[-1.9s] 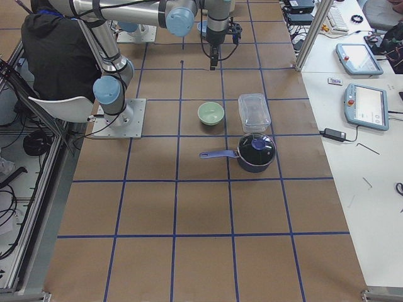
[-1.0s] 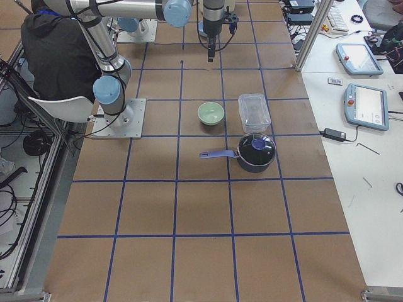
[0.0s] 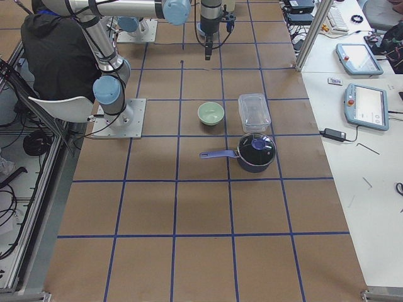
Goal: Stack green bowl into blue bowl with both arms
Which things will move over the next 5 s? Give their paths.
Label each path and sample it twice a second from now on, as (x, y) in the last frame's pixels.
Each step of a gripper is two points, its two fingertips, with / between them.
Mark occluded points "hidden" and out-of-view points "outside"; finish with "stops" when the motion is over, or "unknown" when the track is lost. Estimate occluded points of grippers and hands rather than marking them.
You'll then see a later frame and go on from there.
blue bowl: (207, 29) (207, 29) (207, 29) (207, 29) (207, 29) (207, 29) (207, 29) (207, 29) (209, 35) (212, 42) (211, 50)
robot's left gripper: outside outside outside outside outside/(213, 1) (206, 12)/(206, 19) (204, 20)/(204, 26) (205, 24)/(205, 24) (209, 23)/(209, 23) (207, 35)/(207, 35) (204, 48)/(204, 48)
robot's right gripper: (208, 46)/(208, 60) (208, 48)/(207, 61) (208, 48)/(207, 61) (208, 48)/(207, 61) (209, 49)/(208, 62) (212, 62)/(212, 76) (215, 77)/(216, 93) (214, 92)/(215, 108) (211, 104)/(213, 119) (209, 111)/(211, 126) (207, 115)/(209, 130)

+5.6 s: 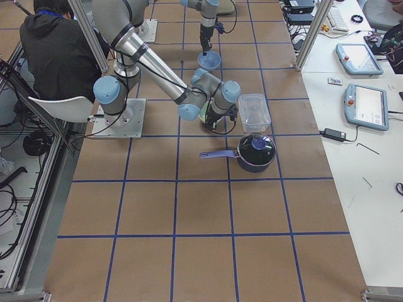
green bowl: (211, 113) (211, 107) (213, 99) (219, 81) (225, 64) (220, 62) (215, 60) (212, 60) (210, 61) stops
robot's left gripper: (203, 53)/(203, 54) (202, 54)/(203, 55) (210, 37)/(214, 42) (218, 2)/(220, 10) outside outside outside stops
robot's right gripper: (207, 122)/(207, 127) (208, 122)/(208, 123) (214, 111)/(214, 112) (220, 90)/(220, 91) (220, 72)/(219, 73) (210, 65)/(210, 66) (208, 63)/(208, 64) (209, 64)/(209, 64) (210, 62)/(208, 67) (217, 56)/(212, 68) (227, 62)/(224, 74)

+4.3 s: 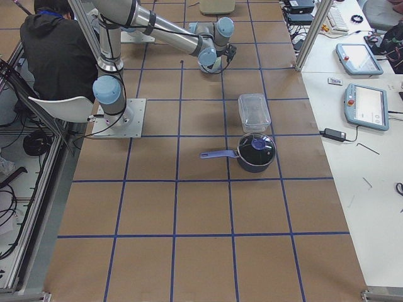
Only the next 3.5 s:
robot's right gripper: (213, 58)/(209, 68) (224, 59)/(220, 71) (231, 60)/(227, 73) (221, 45)/(219, 59) (212, 41)/(211, 55) (208, 40)/(208, 54) stops

